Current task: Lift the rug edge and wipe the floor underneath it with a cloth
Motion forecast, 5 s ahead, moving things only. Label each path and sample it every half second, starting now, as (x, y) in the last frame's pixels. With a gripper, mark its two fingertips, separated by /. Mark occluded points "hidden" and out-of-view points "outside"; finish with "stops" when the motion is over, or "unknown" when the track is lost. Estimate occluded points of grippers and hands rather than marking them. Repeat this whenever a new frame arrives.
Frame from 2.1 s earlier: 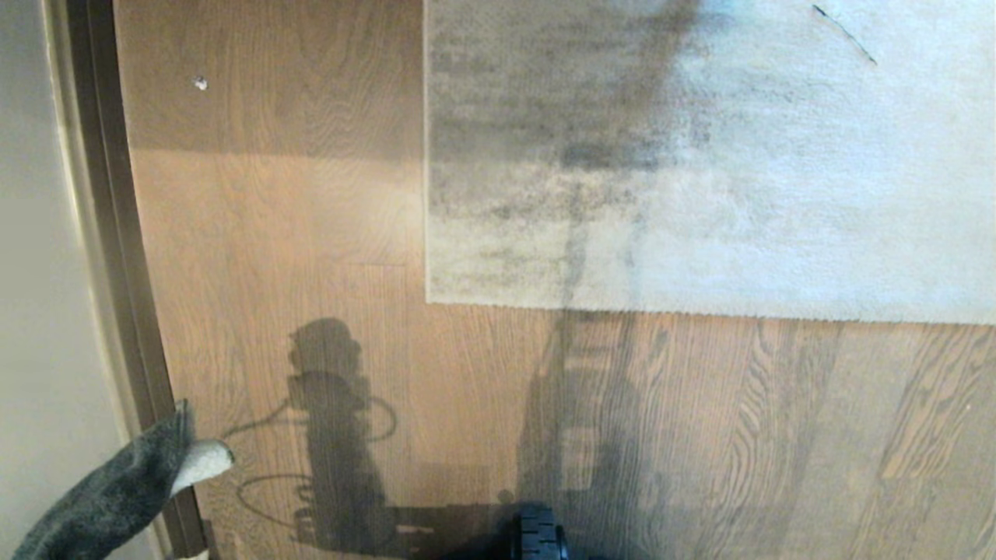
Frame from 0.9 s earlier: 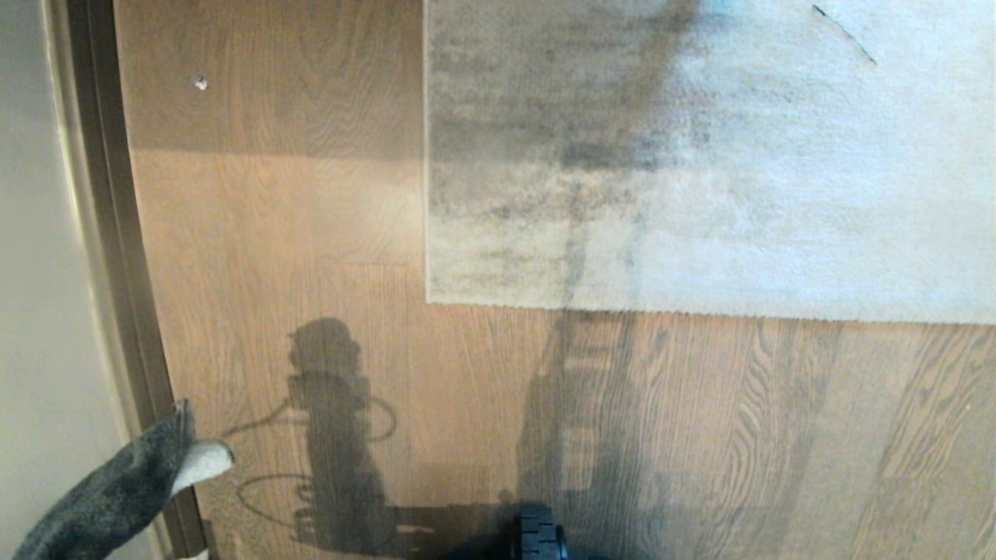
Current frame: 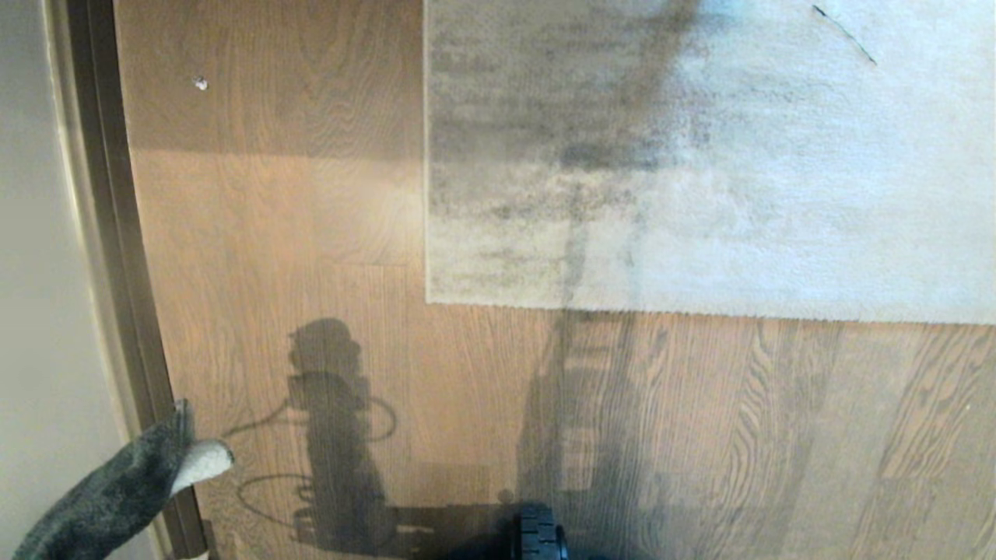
dark grey cloth: (115, 498) (115, 498) (109, 496) (107, 490) (133, 472) (206, 431) (235, 390) (263, 349) (304, 310) stops
robot's left gripper: outside outside outside outside (82, 542)/(86, 542) (179, 451)/(183, 451) (235, 370)/(238, 370) (244, 366)/(247, 366) (224, 372)/(272, 369) (204, 373)/(276, 368) (191, 389)/(244, 387)

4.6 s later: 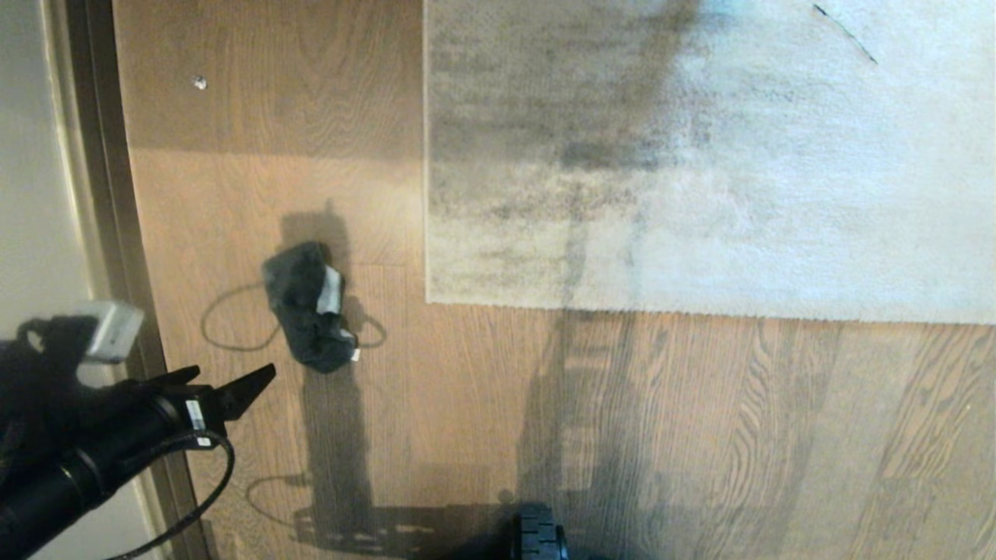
robot's left gripper: (197, 376)/(273, 371) (196, 394)/(241, 393) (202, 430)/(204, 430) (155, 508)/(158, 508) outside outside outside outside outside outside outside

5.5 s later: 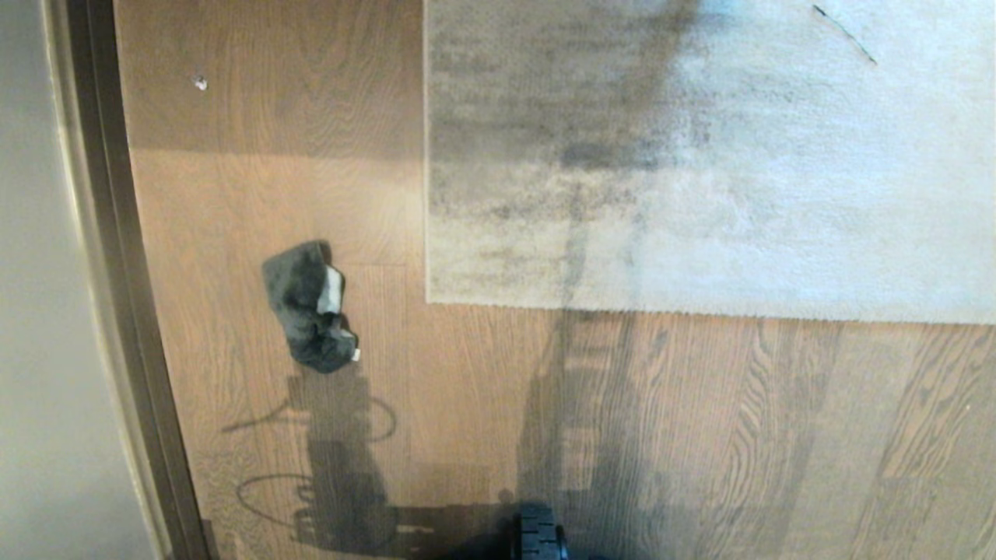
dark grey cloth: (310, 305) (310, 305) (310, 305) (310, 305) (310, 305) (319, 314) (330, 324) (343, 338) (354, 355) (364, 373) (372, 392)

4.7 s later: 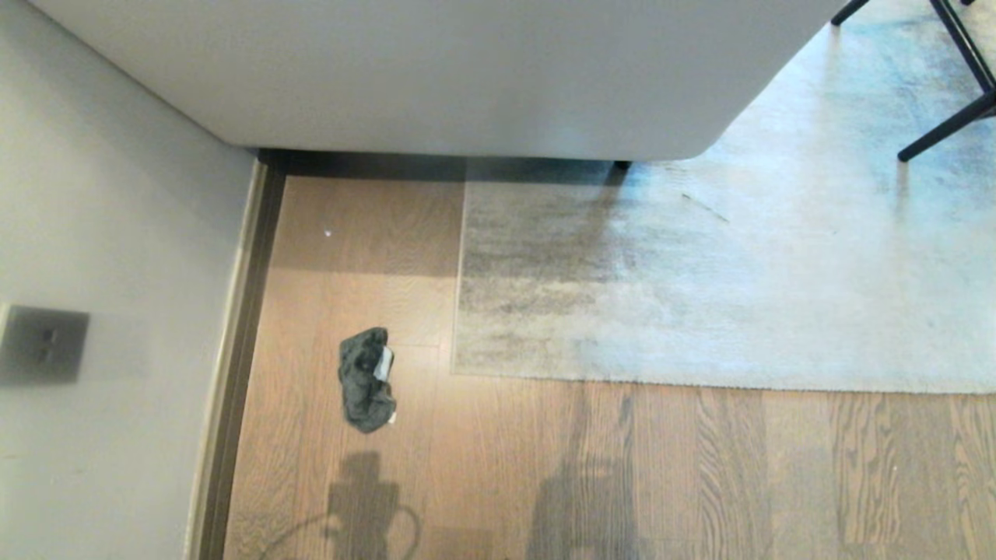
dark grey cloth: (367, 380) (374, 398) (380, 417) (383, 437) (386, 459) (388, 481) (389, 504) (389, 522) stops

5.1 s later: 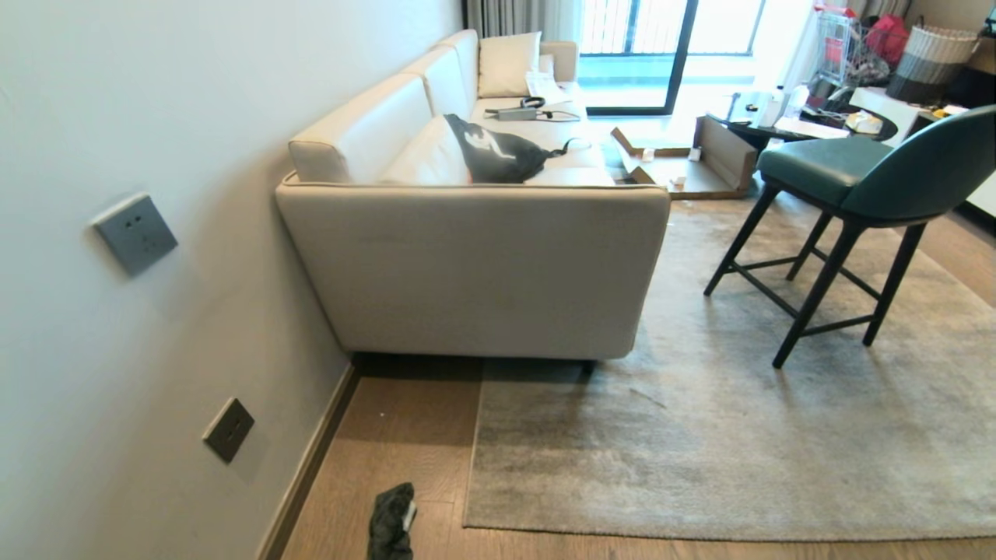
dark grey cloth: (392, 527) (398, 535) (405, 541) (410, 547) (413, 552) stops

